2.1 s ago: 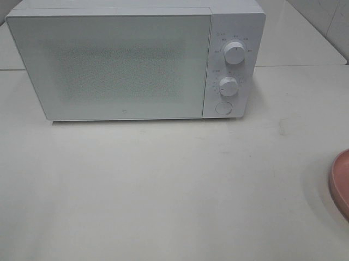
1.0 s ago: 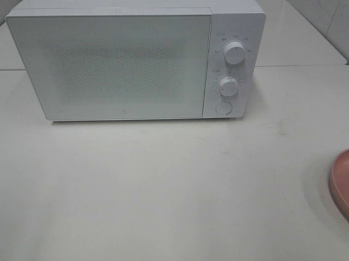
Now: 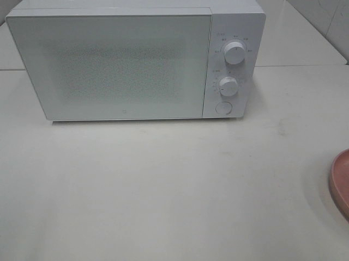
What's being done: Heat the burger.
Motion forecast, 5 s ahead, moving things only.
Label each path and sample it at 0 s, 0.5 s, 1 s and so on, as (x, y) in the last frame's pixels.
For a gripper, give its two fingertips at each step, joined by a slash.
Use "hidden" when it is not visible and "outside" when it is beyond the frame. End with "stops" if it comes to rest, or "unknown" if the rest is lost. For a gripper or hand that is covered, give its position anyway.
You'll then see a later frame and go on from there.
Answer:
black robot gripper: outside outside outside (330, 62)/(348, 63) (307, 83)/(344, 84) (257, 103)/(324, 105) (241, 106)/(307, 106) (224, 105)/(289, 104) (218, 104)/(278, 108) (223, 98)/(275, 119) (231, 86)/(255, 135)

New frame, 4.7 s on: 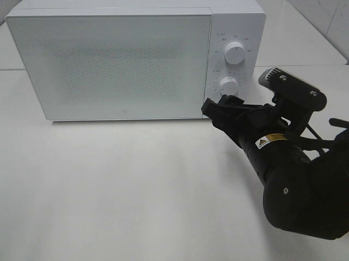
white microwave door: (116, 66) (116, 66) (116, 66) (116, 66) (116, 66) (116, 66) (116, 66) (116, 66) (116, 66) (116, 66) (107, 89)
black robot gripper: (225, 96)/(271, 123) (236, 79)/(244, 142) (242, 86)/(248, 150) (238, 90)/(243, 150) (234, 94)/(238, 147) (231, 96)/(234, 129) (229, 100)/(230, 116) (227, 105)/(228, 111) (225, 106)/(226, 110) stops

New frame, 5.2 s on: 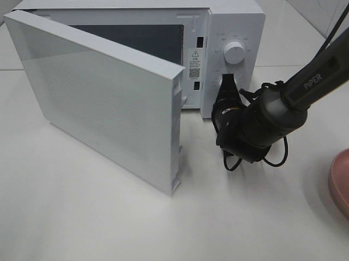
white microwave door: (104, 98) (89, 109) (74, 121) stops
black robot gripper: (223, 105)/(224, 109) (225, 105)/(226, 108) (227, 104)/(228, 108) (225, 104)/(226, 108) (219, 112)/(222, 113) (234, 129)/(251, 133) (265, 154)/(299, 148) (291, 164)/(326, 155) (314, 170)/(348, 162) (316, 187)/(348, 178) (309, 203)/(347, 191)

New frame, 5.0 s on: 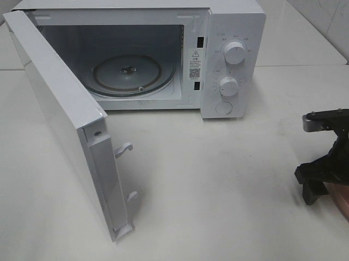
pink plate: (342, 183) (342, 183) (342, 183) hidden hidden hidden (347, 160) (344, 159) (335, 157) (319, 156) (301, 148)
burger with lettuce and tomato: hidden hidden hidden hidden hidden hidden hidden hidden hidden (328, 121) (306, 113)
black robot gripper: (309, 203)/(347, 191) (317, 205)/(345, 194) (334, 203)/(342, 195) (346, 204)/(348, 197) (344, 196)/(348, 189) (342, 188)/(347, 182) (338, 181)/(343, 174) (329, 178)/(334, 170) (321, 178)/(324, 170) (313, 171)/(316, 163) (305, 146)/(308, 137)

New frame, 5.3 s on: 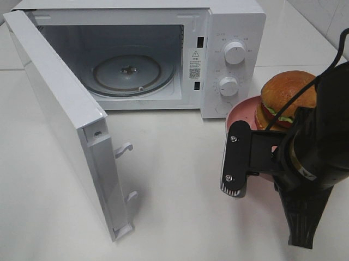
pink plate: (290, 142) (278, 141) (272, 141) (250, 143) (230, 144) (214, 145) (207, 142) (195, 138) (182, 131) (169, 119) (158, 111)
burger with lettuce and tomato: (292, 108) (280, 109) (270, 110) (240, 109) (218, 112) (201, 114) (194, 111) (182, 109) (170, 105) (159, 93) (147, 87)
black robot gripper: (300, 132)/(304, 122) (300, 129)/(303, 119) (298, 130)/(300, 119) (277, 129)/(278, 117) (260, 129)/(260, 118) (249, 127)/(248, 116) (246, 124)/(245, 114) (231, 119)/(229, 109) (216, 113)/(214, 103) (199, 99)/(197, 90) (184, 90)/(182, 81)

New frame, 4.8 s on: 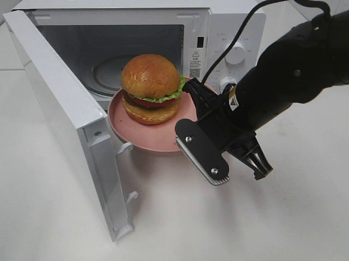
pink plate: (162, 114) (152, 106) (140, 97) (132, 87) (132, 79) (131, 72) stops
burger with lettuce and tomato: (152, 89) (141, 83) (130, 73) (123, 64) (125, 55) (126, 48) (126, 48) (127, 50) stops
black robot gripper: (189, 93)/(188, 84) (176, 85)/(175, 76) (162, 76)/(161, 67) (153, 68)/(151, 60) (151, 64)/(149, 56) (147, 59)/(146, 52) (143, 59)/(141, 50) (142, 66)/(140, 50) (143, 76)/(140, 42) (148, 93)/(149, 33) (164, 100)/(170, 31)

